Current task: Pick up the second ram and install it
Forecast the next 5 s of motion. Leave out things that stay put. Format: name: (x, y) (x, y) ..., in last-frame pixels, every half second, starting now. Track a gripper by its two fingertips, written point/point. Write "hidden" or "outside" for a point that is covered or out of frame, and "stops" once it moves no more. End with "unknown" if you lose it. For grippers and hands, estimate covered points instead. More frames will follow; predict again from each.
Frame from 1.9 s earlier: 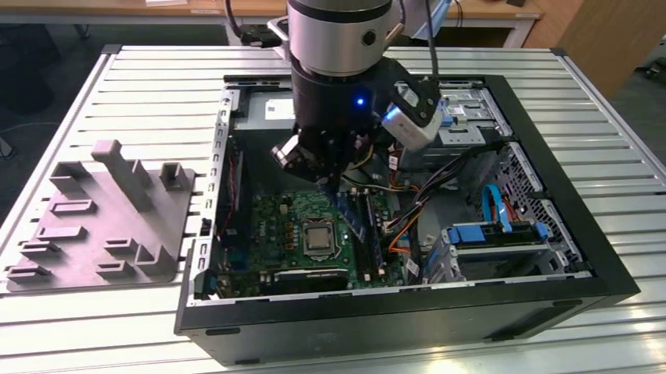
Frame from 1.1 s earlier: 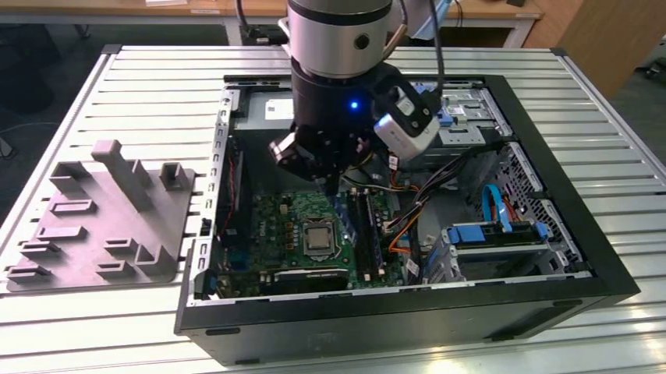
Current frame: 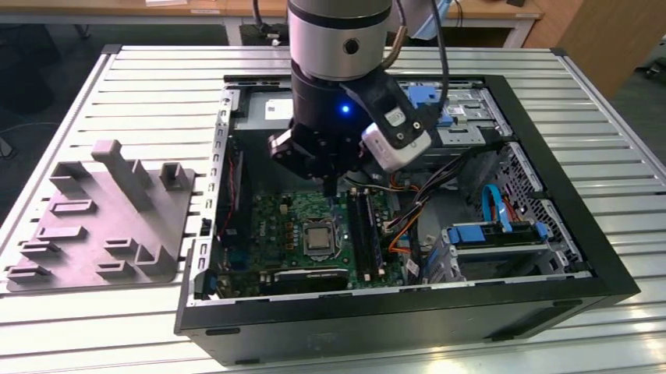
RAM stick: (333, 203) (332, 203) (332, 203) (332, 203) (333, 203) (333, 204) (335, 206) (340, 206) (346, 206) (351, 207) (352, 207)
gripper: (332, 198)/(331, 198) (332, 199)/(331, 199) (332, 199)/(330, 199) (331, 199)/(330, 199) (334, 198)/(333, 198) (334, 200)/(333, 200) (336, 201)/(335, 201) (341, 201)/(340, 201) (347, 201)/(346, 201) (351, 201)/(350, 202) (353, 202)/(352, 202)

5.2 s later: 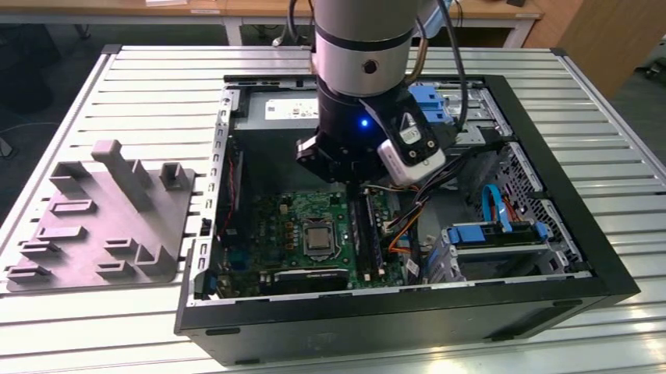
RAM stick: (353, 208) (354, 209) (355, 210) (355, 212) (355, 213) (357, 214) (360, 215) (360, 216) stops
gripper: (355, 202)/(354, 202) (358, 202)/(357, 203) (359, 204)/(358, 204) (359, 206)/(358, 206) (359, 208)/(358, 208) (359, 210)/(358, 210) (362, 211)/(361, 211) (366, 211)/(365, 212) (365, 215)/(364, 215) stops

